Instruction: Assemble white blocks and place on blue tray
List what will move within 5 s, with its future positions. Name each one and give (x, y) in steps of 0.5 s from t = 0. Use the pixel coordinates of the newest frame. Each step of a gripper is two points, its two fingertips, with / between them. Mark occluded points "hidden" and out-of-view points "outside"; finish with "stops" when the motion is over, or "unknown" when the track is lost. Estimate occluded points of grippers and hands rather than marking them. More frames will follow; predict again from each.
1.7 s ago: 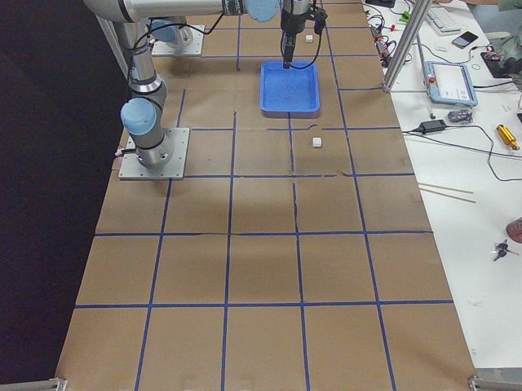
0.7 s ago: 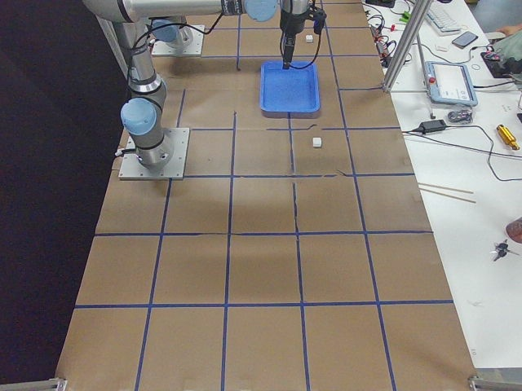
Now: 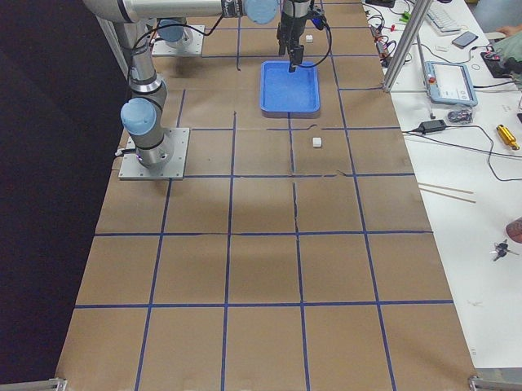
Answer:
small white block: (309, 38) hidden hidden hidden hidden (309, 38) (310, 34) (305, 47) (299, 60) (288, 72) (285, 81)
robot's left gripper: outside (303, 6)/(305, 16) (308, 23)/(310, 33) (307, 30)/(308, 39) (309, 32)/(311, 41) (309, 35)/(311, 42) (310, 34)/(310, 38) (312, 39)/(310, 42) (302, 60)/(296, 63) (292, 74)/(284, 75) (286, 83)/(279, 83)
robot's right gripper: (282, 56)/(291, 72) (284, 70)/(306, 81) (297, 93)/(323, 97) (314, 102)/(339, 104) (319, 113)/(342, 114) (311, 121)/(333, 121) (303, 133)/(325, 133) (304, 141)/(325, 141) stops

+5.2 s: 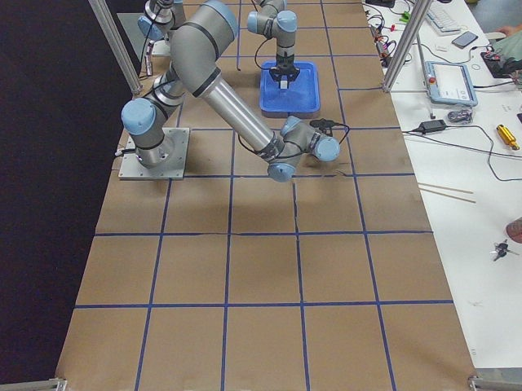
robot's left gripper: (287, 86)/(280, 86) (289, 87)/(279, 87) (296, 64)/(277, 66) (286, 20)/(267, 24) outside/(268, 5) outside stops
robot's right gripper: (310, 141)/(319, 141) (317, 140)/(325, 140) (321, 126)/(330, 126) (306, 105)/(315, 105) (294, 95)/(302, 94) (288, 89)/(296, 89) (287, 91)/(294, 91) (282, 93)/(289, 93) stops

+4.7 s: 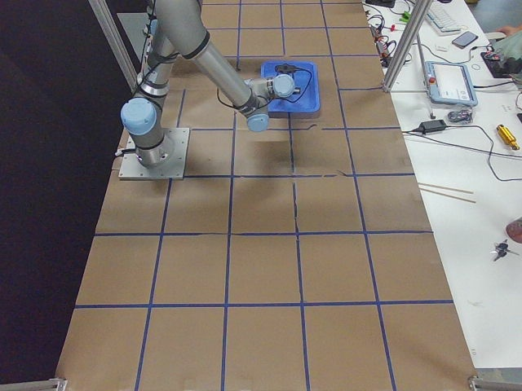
robot's right gripper: (280, 91)/(288, 91) (280, 92)/(287, 92) (279, 92)/(286, 92) (278, 91)/(287, 92) (274, 90)/(292, 92) (283, 83)/(301, 86) (289, 79)/(306, 88) (295, 76)/(305, 93) (294, 73)/(294, 92) (299, 60)/(295, 77) (296, 52)/(290, 67)

